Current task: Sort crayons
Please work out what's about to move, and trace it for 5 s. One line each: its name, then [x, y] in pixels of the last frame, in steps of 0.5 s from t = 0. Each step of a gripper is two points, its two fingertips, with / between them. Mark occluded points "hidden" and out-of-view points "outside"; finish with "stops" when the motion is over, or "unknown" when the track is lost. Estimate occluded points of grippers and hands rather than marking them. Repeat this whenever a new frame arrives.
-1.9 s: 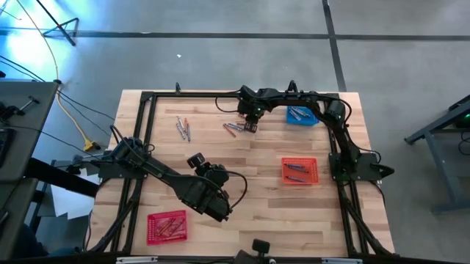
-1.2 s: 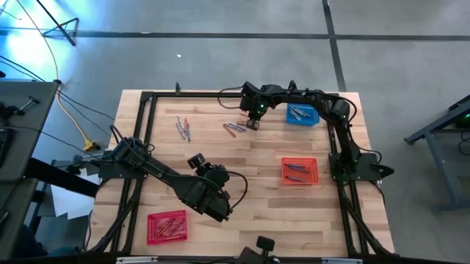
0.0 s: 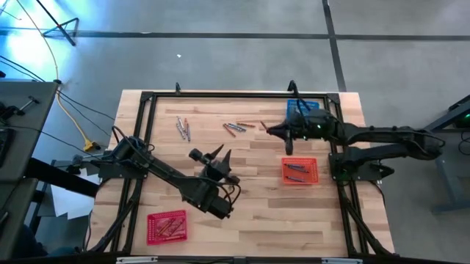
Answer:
red crayon: [265, 127] [265, 132] [266, 135] [267, 137] [269, 138] [270, 139] [269, 139] [267, 139] [265, 139] [259, 138] [252, 136]
robot's left gripper: [224, 145]/[230, 149] [227, 146]/[233, 150] [252, 151]/[255, 157] [257, 140]/[261, 146] [265, 135]/[268, 142] [268, 136]/[270, 143] [269, 134]/[271, 141] [270, 136]/[272, 143] [271, 137]/[271, 138] [271, 138]/[271, 138] [252, 137]/[252, 137]
robot's right gripper: [267, 130]/[267, 130] [266, 137]/[266, 137] [266, 139]/[266, 139] [269, 139]/[269, 139] [270, 140]/[270, 140] [270, 140]/[270, 140] [270, 141]/[270, 141] [265, 142]/[265, 142] [263, 142]/[263, 142] [263, 143]/[263, 140] [272, 142]/[273, 134]

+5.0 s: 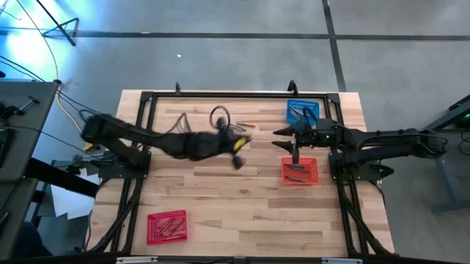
red crayon: [252, 136] hidden hidden hidden hidden hidden [165, 224] stops
robot's left gripper: [252, 137]/[252, 137] [208, 204]/[208, 204] [185, 234]/[185, 234] [185, 231]/[186, 231] [168, 221]/[170, 222] [170, 221]/[174, 222] [205, 169]/[208, 171] [206, 144]/[210, 147] [202, 139]/[206, 142] stops
robot's right gripper: [272, 142]/[273, 134] [274, 143]/[275, 136] [274, 142]/[275, 135] [272, 143]/[273, 137] [270, 145]/[271, 138] [270, 144]/[271, 138] [263, 135]/[266, 128] [251, 127]/[253, 121] [251, 125]/[254, 119] [249, 128]/[250, 123] [251, 126]/[251, 126]

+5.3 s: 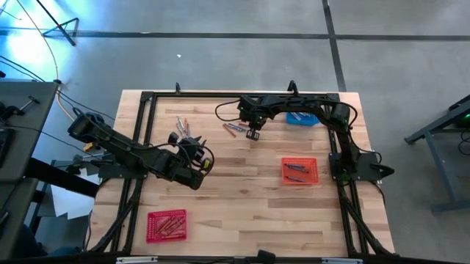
red crayon: [246, 125] [246, 124] [247, 123] [248, 122] [248, 122] [249, 122] [249, 122] [249, 122] [251, 122] [250, 112] [256, 126]
robot's left gripper: [202, 137]/[206, 139] [203, 137]/[207, 139] [203, 137]/[207, 140] [203, 137]/[207, 140] [203, 137]/[207, 140] [205, 138]/[208, 140] [207, 138]/[211, 141] [208, 140]/[211, 143] [208, 141]/[212, 143] [210, 139]/[213, 142] [209, 145]/[213, 148]
robot's right gripper: [253, 126]/[253, 126] [252, 124]/[252, 124] [246, 124]/[246, 124] [248, 127]/[249, 121] [250, 129]/[252, 124] [250, 125]/[251, 123] [250, 124]/[251, 124] [251, 124]/[251, 124] [252, 122]/[252, 122] [250, 112]/[251, 112] [258, 129]/[258, 129]

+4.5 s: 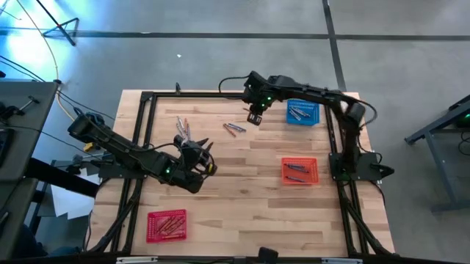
red crayon: [250, 111] [255, 125] [261, 139] [263, 152] stops
robot's left gripper: [209, 139]/[213, 142] [208, 145]/[212, 148] [243, 156]/[245, 160] [255, 153]/[257, 157] [259, 156]/[260, 161] [260, 151]/[262, 159] [262, 148]/[264, 156] [263, 150]/[264, 158] [263, 153]/[264, 155] stops
robot's right gripper: [251, 112]/[251, 112] [258, 128]/[258, 128] [261, 142]/[260, 142] [263, 153]/[263, 153] [263, 157]/[263, 157] [263, 158]/[263, 158] [263, 158]/[263, 157] [263, 157]/[263, 157] stops

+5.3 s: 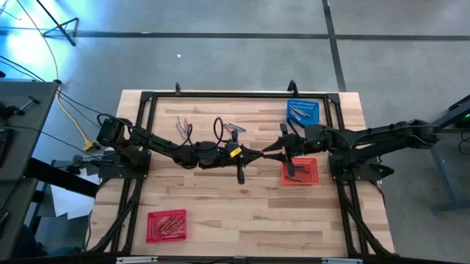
red crayon: [264, 154] [262, 155] [231, 156] [195, 213] [174, 230] hidden hidden hidden [173, 227] stops
robot's left gripper: [263, 154]/[263, 154] [263, 154]/[263, 154] [231, 153]/[231, 153] [199, 203]/[199, 203] [172, 225]/[172, 225] [167, 224]/[167, 224] [167, 223]/[167, 223] [167, 221]/[168, 222] [168, 218]/[173, 221] [191, 193]/[195, 195] [207, 140]/[211, 144]
robot's right gripper: [263, 155]/[262, 151] [264, 158]/[263, 149] [279, 152]/[278, 144] [275, 153]/[275, 145] [269, 151]/[269, 143] [269, 151]/[269, 143] [269, 151]/[269, 143] [269, 151]/[269, 143] [269, 151]/[269, 143] [268, 135]/[270, 128] [253, 137]/[256, 131]

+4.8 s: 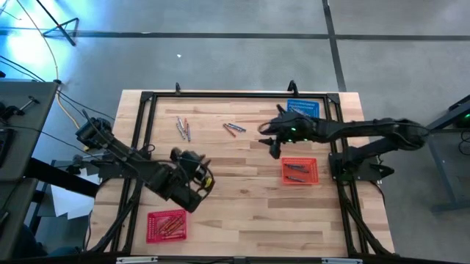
blue-gray crayon: [237, 127] [237, 127] [237, 127] [237, 127] [237, 127] [237, 127] [237, 127] [237, 127] [240, 125] [240, 114] [247, 106]
robot's left gripper: [207, 157]/[211, 160] [201, 128]/[206, 131] [198, 123]/[203, 126] [198, 122]/[204, 125] [198, 121]/[203, 124] [198, 121]/[203, 124] [198, 121]/[203, 124] [198, 121]/[203, 124] [198, 121]/[203, 124] [198, 122]/[203, 124] [193, 130]/[198, 133]
robot's right gripper: [259, 140]/[261, 134] [247, 131]/[249, 125] [246, 128]/[248, 121] [243, 128]/[244, 122] [243, 130]/[245, 124] [243, 130]/[245, 124] [244, 130]/[246, 125] [245, 130]/[246, 128] [248, 127]/[248, 127] [247, 119]/[247, 119] [258, 108]/[258, 108]

